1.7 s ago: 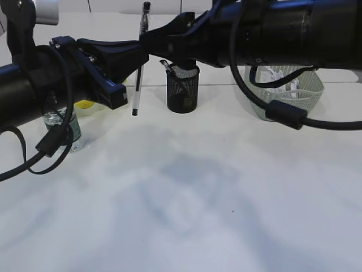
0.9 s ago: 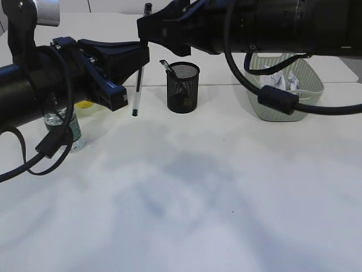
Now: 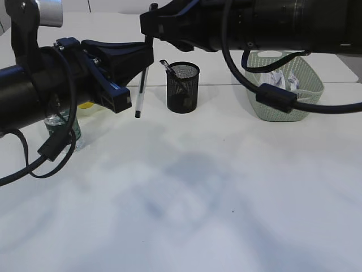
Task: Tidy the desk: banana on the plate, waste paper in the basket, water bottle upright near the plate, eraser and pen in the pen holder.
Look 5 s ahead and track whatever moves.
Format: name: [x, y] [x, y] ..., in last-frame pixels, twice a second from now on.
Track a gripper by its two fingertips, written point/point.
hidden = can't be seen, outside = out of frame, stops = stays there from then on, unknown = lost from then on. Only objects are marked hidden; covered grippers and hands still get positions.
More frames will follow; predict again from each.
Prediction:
black and clear pen: [145, 61] [147, 61] [151, 60] [165, 58] [185, 53] [180, 49] [199, 39] [193, 38] [186, 44] [185, 51] [184, 57]
robot's left gripper: [148, 53]/[150, 54] [148, 53]/[150, 54] [146, 51]/[161, 61] [138, 64]/[162, 80] [122, 78]/[147, 93] [77, 72]/[105, 84] [66, 69]/[95, 80] [55, 71]/[84, 81] [56, 72]/[84, 81] [58, 75]/[86, 85] [59, 73]/[87, 82]
robot's right gripper: [141, 23]/[147, 22] [142, 23]/[146, 22] [143, 23]/[147, 22] [159, 25]/[162, 24] [177, 24]/[181, 23] [171, 21]/[175, 20] [195, 7]/[198, 5] [188, 14]/[191, 12] [180, 16]/[183, 15] [178, 35]/[181, 34] [178, 37]/[181, 35]

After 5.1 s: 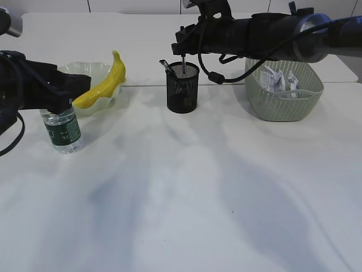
black and clear pen: [184, 58] [185, 72] [185, 80] stops
robot's left gripper: [59, 72]/[87, 82] [60, 71]/[87, 81] [58, 70]/[85, 77] [34, 54]/[64, 61] outside/[25, 47] outside outside outside outside stops
robot's right gripper: [177, 37]/[182, 35] [172, 38]/[185, 33] outside outside [212, 6]/outside [217, 49]/[231, 34] [242, 130]/[253, 115] [314, 158]/[330, 146] outside outside outside

